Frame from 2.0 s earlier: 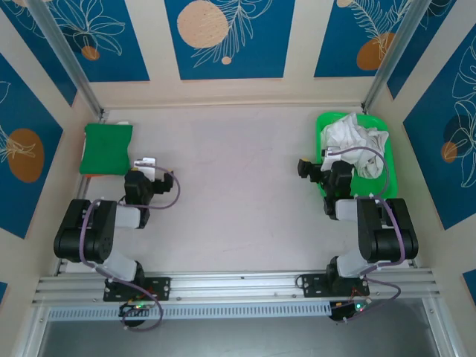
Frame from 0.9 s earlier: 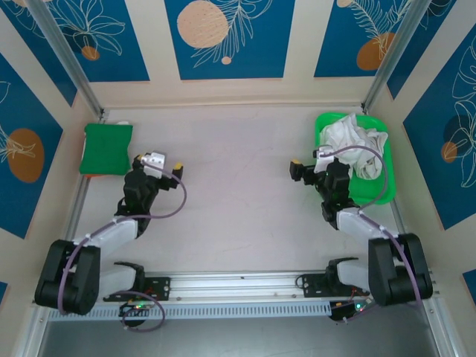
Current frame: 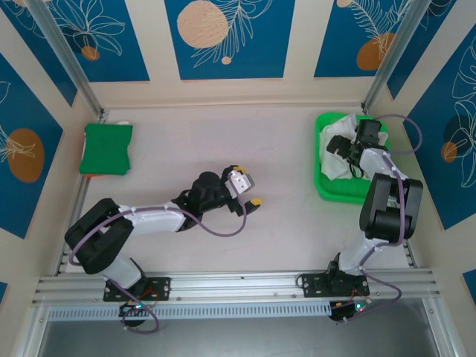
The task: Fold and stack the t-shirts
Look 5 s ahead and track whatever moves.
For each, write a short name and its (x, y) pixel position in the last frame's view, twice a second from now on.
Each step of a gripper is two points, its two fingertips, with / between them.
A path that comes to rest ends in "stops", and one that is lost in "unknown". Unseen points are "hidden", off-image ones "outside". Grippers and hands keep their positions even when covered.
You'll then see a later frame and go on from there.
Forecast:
white t-shirt: (348, 145) (347, 145) (334, 127) (321, 109) (246, 92) (220, 154) (220, 155) (219, 156) (218, 158) stops
green plastic basket: (355, 158) (355, 158) (355, 158) (355, 158) (355, 158) (355, 158) (355, 158) (366, 159) (373, 160) stops
crumpled off-white t-shirt: hidden (357, 160) (355, 162) (353, 164) (347, 163) (347, 163) (347, 163) (359, 164) (366, 165) stops
robot's left gripper: (247, 174)/(260, 198) (247, 173)/(261, 198) (244, 166)/(259, 190) (242, 162)/(259, 185) (206, 152)/(229, 171) (185, 164)/(210, 179) (191, 167)/(215, 180) (186, 167)/(211, 177) (171, 167)/(196, 170) (142, 187)/(164, 174) (138, 194)/(159, 180)
robot's right gripper: (333, 147)/(355, 158) (344, 141)/(344, 141) (338, 98)/(339, 99) (322, 56)/(323, 56) (253, 48)/(253, 47) (231, 118)/(250, 109) (277, 144)/(297, 150) (294, 153)/(313, 161) (286, 146)/(308, 152) (199, 164)/(218, 154) (204, 166)/(205, 165)

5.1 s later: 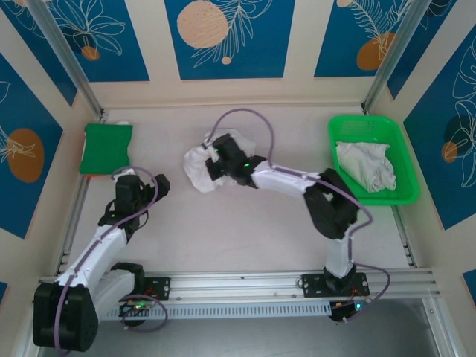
white t-shirt: (216, 159) (227, 161) (238, 162) (249, 164) (251, 164) (251, 160) (245, 155) (237, 111) (233, 124) (234, 185) (237, 189)
robot's left gripper: (141, 193)/(162, 180) (159, 184)/(179, 175) (184, 172)/(197, 164) (195, 182)/(202, 176) (200, 174)/(200, 174) (172, 153)/(172, 153) (137, 150)/(137, 150) (116, 96)/(116, 96) (110, 115)/(110, 115) (120, 208)/(133, 193) (140, 200)/(160, 183)
robot's right gripper: (210, 161)/(211, 161) (258, 146)/(259, 146) (280, 146)/(281, 147) (290, 154)/(291, 155) (294, 154)/(295, 155) (308, 139)/(308, 139) (320, 120)/(321, 120) (321, 60)/(322, 60) (312, 79)/(312, 79) (295, 178)/(297, 179) (289, 170)/(306, 177)

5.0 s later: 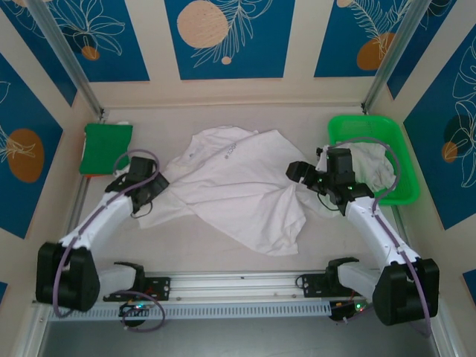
white t-shirt: (237, 189) (237, 189) (237, 189) (237, 188) (233, 180) (231, 173) (230, 175) (228, 180) (227, 183) stops
robot's left gripper: (139, 200)/(159, 183) (165, 195)/(176, 185) (168, 202)/(168, 202) (158, 216)/(158, 216) (153, 226)/(164, 215) (162, 189)/(174, 175) (163, 179)/(163, 179) (158, 204)/(158, 204) (153, 248)/(164, 231) (134, 232)/(152, 211) (141, 233)/(144, 229)
robot's right gripper: (289, 170)/(306, 177) (279, 174)/(297, 180) (247, 168)/(265, 171) (225, 159)/(240, 164) (217, 136)/(230, 142) (217, 140)/(231, 146) (218, 140)/(231, 146) (217, 136)/(230, 142) (217, 138)/(231, 144) (218, 141)/(232, 146) (221, 141)/(234, 147)

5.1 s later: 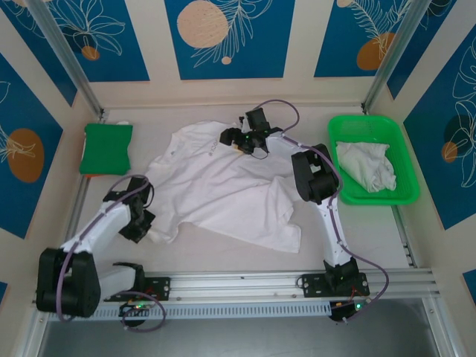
robot's left gripper: (141, 233)/(142, 232) (139, 257)/(151, 235) (139, 233)/(157, 210) (139, 211)/(153, 195) (139, 199)/(149, 190) (138, 199)/(150, 188) (140, 205)/(151, 195) (143, 207)/(150, 200) (147, 201)/(147, 201) stops
robot's right gripper: (222, 141)/(235, 147) (224, 139)/(237, 145) (223, 137)/(237, 144) (219, 128)/(232, 134) (222, 122)/(236, 126) (245, 127)/(260, 132) (248, 135)/(264, 139) (250, 140)/(265, 144) (268, 165)/(286, 171) (281, 239)/(300, 246) (284, 242)/(300, 252)

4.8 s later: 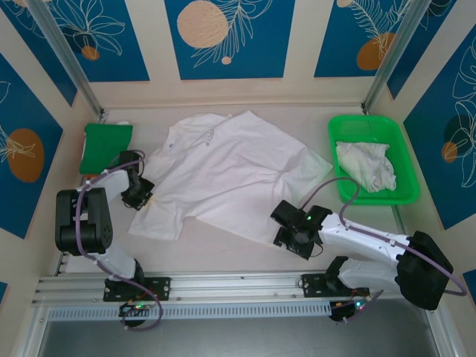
white t-shirt: (227, 179) (227, 179) (223, 177) (222, 171) (224, 169) (222, 152) (215, 121) (208, 91) (209, 106) (210, 121) (213, 138)
robot's left gripper: (147, 200)/(147, 200) (147, 200)/(147, 200) (143, 204)/(143, 204) (125, 192)/(125, 192) (137, 175)/(137, 175) (139, 105)/(139, 105) (105, 29)/(105, 29) (81, 35)/(81, 35) (82, 36)/(82, 36) (109, 43)/(109, 43) (87, 31)/(87, 30)
robot's right gripper: (282, 243)/(299, 251) (284, 242)/(297, 251) (294, 232)/(294, 232) (316, 194)/(317, 194) (309, 162)/(309, 162) (295, 89)/(295, 89) outside (330, 29)/(330, 29) (321, 27)/(321, 27) (299, 14)/(300, 14) (335, 17)/(335, 17)

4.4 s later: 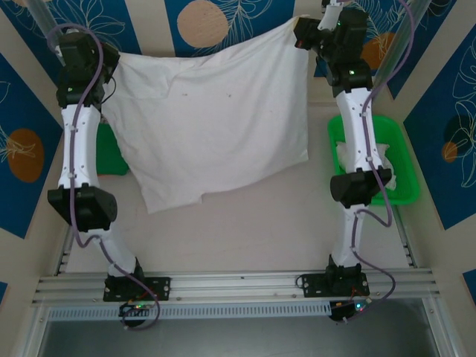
white t-shirt: (209, 118) (212, 135) (216, 152) (218, 164) (218, 168) (217, 172) (218, 176) (218, 177) (218, 176) (221, 170) (224, 160)
robot's left gripper: (110, 50)/(110, 50) (83, 11)/(83, 11) (143, 162)/(143, 162) (145, 197)/(145, 197) (143, 223)/(143, 223) (140, 226)/(140, 226) (133, 239)/(145, 222) (131, 238)/(148, 219) (145, 200)/(158, 187) (151, 175)/(162, 163) (153, 169)/(168, 153)
robot's right gripper: (298, 19)/(299, 20) (336, 3)/(336, 3) (303, 146)/(304, 146) (307, 193)/(308, 193) (312, 212)/(312, 212) (313, 210)/(313, 210) (315, 220)/(315, 221) (305, 210)/(325, 221) (281, 182)/(300, 189) (275, 165)/(291, 172) (276, 154)/(292, 162)

